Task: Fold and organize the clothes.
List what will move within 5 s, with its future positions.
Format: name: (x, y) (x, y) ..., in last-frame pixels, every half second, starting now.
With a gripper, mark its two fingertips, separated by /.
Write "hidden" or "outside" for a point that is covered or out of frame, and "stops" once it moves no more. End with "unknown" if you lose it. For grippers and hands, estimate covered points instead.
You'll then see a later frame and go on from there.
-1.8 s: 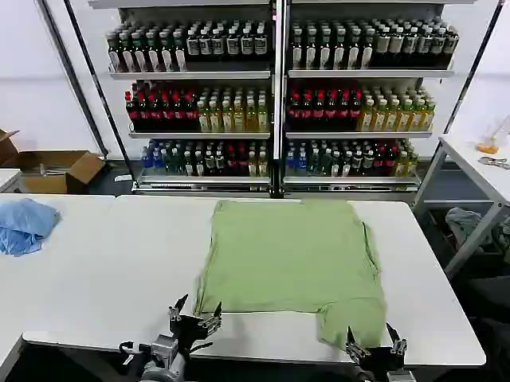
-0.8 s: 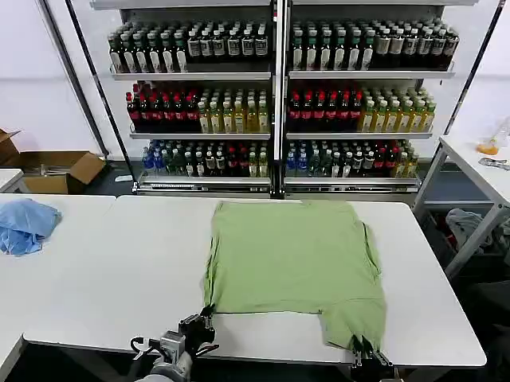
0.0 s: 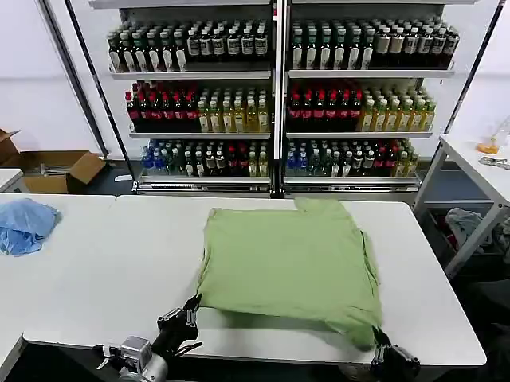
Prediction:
green shirt: (291, 266) (290, 259) (288, 252) (288, 252) (288, 252) (288, 252) (288, 254) (288, 260) (287, 272) (285, 283) (285, 283)
robot's left gripper: (203, 292)/(204, 292) (210, 281)/(211, 282) (217, 263)/(218, 263) (204, 253)/(229, 257) (196, 263)/(222, 267) (210, 274)/(211, 274) (212, 278)/(213, 278) (208, 294)/(209, 294) (183, 303)/(212, 309) (165, 273)/(193, 277) (179, 248)/(204, 251)
robot's right gripper: (376, 309)/(376, 309) (374, 275)/(374, 275) (366, 257)/(366, 257) (339, 260)/(366, 254) (355, 275)/(384, 272) (371, 289)/(371, 289) (371, 294)/(371, 294) (378, 309)/(378, 309) (369, 309)/(403, 304) (363, 264)/(395, 261) (339, 230)/(364, 229)

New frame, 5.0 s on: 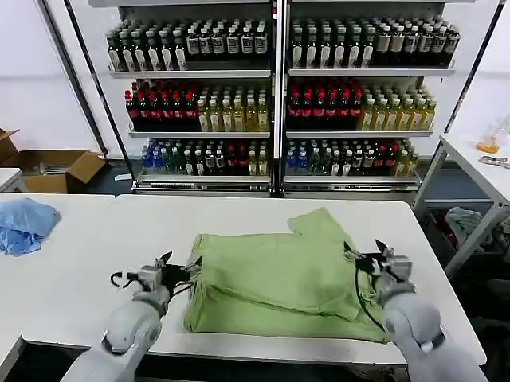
green shirt: (285, 283) (285, 283) (285, 283) (283, 283) (281, 283) (280, 283) (280, 290) (280, 297) stops
robot's left gripper: (179, 248)/(204, 251) (191, 232)/(215, 235) (205, 235)/(207, 236) (208, 239)/(210, 240) (206, 238)/(208, 238) (205, 233)/(206, 233) (198, 243)/(199, 243) (189, 267)/(213, 269) (184, 271)/(209, 274) (198, 280)/(200, 280) (197, 286)/(198, 286)
robot's right gripper: (339, 230)/(364, 229) (325, 213)/(348, 212) (321, 217)/(330, 217) (321, 223)/(321, 223) (321, 219)/(321, 219) (328, 215)/(328, 215) (346, 237)/(346, 237) (338, 266)/(364, 266) (343, 277)/(370, 277) (345, 284)/(373, 284) (345, 282)/(373, 282)

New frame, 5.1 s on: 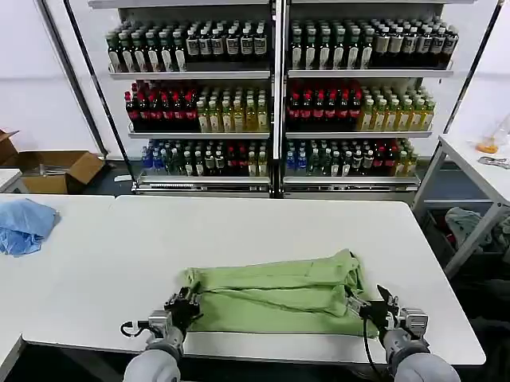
green shirt: (279, 298) (222, 288) (226, 286) (237, 287) (249, 288) (251, 288) (251, 288) (251, 288) (247, 287) (228, 281) (176, 266)
robot's left gripper: (195, 284)/(195, 284) (141, 258)/(142, 258) (175, 246)/(175, 245) (235, 250)/(236, 250) (263, 258)/(281, 250) (252, 253)/(271, 247) (202, 262)/(225, 258) (219, 276)/(220, 276) (220, 273)/(221, 273) (200, 258)/(201, 258) (139, 232)/(140, 232)
robot's right gripper: (346, 281)/(374, 281) (345, 278)/(373, 278) (346, 279)/(374, 279) (347, 277)/(375, 277) (344, 275)/(372, 275) (339, 274)/(367, 274) (336, 276)/(364, 275) (337, 274)/(364, 274) (335, 274)/(362, 274) (334, 273)/(361, 272) (328, 270)/(355, 269)

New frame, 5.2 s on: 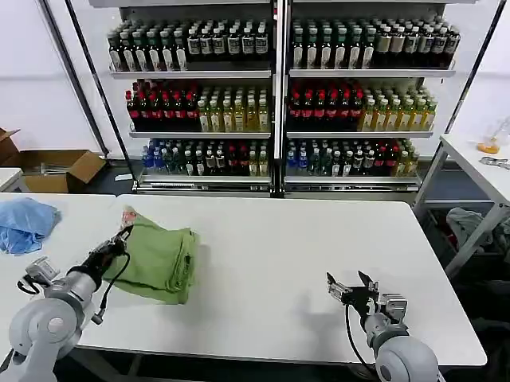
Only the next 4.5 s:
green shirt: (151, 259) (185, 256) (217, 260) (237, 264) (258, 269) (261, 269) (259, 269) (262, 265) (278, 259) (280, 259)
robot's left gripper: (132, 224)/(133, 224) (182, 219)/(183, 219) (247, 235)/(247, 234) (282, 248)/(303, 241) (297, 249)/(319, 244) (227, 240)/(251, 236) (179, 250)/(205, 244) (164, 257)/(192, 251) (166, 260)/(194, 256) (175, 262)/(205, 261)
robot's right gripper: (327, 270)/(354, 269) (328, 271)/(354, 270) (334, 270)/(361, 269) (344, 263)/(371, 262) (340, 249)/(367, 249) (305, 253)/(330, 254) (298, 258)/(298, 258) (300, 253)/(300, 253) (305, 243)/(329, 241) (328, 246)/(355, 243)

